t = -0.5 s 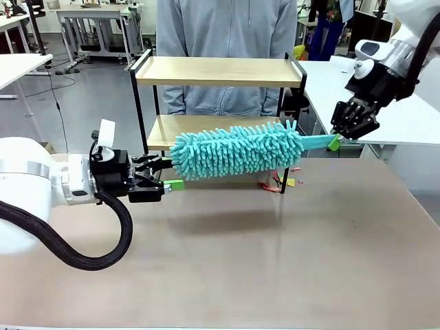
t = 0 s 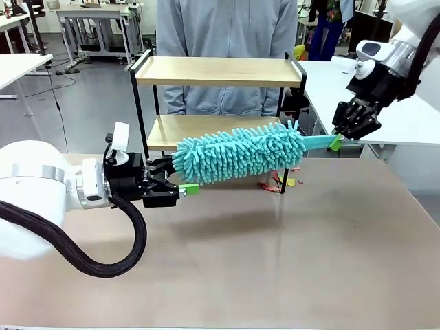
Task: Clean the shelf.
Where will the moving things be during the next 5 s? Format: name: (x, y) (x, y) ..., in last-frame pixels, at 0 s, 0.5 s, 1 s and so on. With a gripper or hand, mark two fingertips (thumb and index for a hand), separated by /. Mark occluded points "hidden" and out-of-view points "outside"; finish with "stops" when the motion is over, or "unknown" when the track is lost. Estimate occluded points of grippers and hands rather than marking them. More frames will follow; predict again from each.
turquoise microfiber duster: (250, 152) (250, 153) (251, 153) (250, 155) (248, 157) (236, 127) (152, 42) (72, 21) (57, 46) (78, 89) (78, 90)
robot's left gripper: (203, 186)/(199, 168) (206, 177)/(205, 166) (209, 171)/(208, 167) (210, 173)/(209, 170) (209, 173)/(209, 170) (198, 158)/(198, 155) (107, 65)/(109, 63) (5, 25)/(5, 25) (25, 69)/(22, 69) (65, 105)/(62, 104) (62, 105)/(59, 104)
robot's right gripper: (328, 148)/(330, 150) (328, 148)/(330, 150) (328, 148)/(330, 150) (325, 134)/(340, 147) (380, 68)/(387, 85) (430, 52)/(431, 74) (418, 53)/(421, 74) stops

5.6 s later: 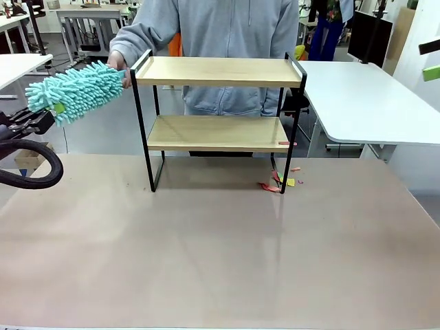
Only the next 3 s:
turquoise microfiber duster: (78, 90) (78, 90) (81, 84) (89, 93) (95, 93) (118, 100) (167, 111)
human hand: (114, 71)/(122, 85) (114, 72)/(122, 86) (115, 67)/(122, 82) (121, 72)/(128, 86) (126, 72)/(134, 86) (127, 74)/(135, 88) outside
robot's left gripper: (63, 106)/(60, 105) (65, 107)/(55, 104) (20, 54)/(11, 58) outside outside stops

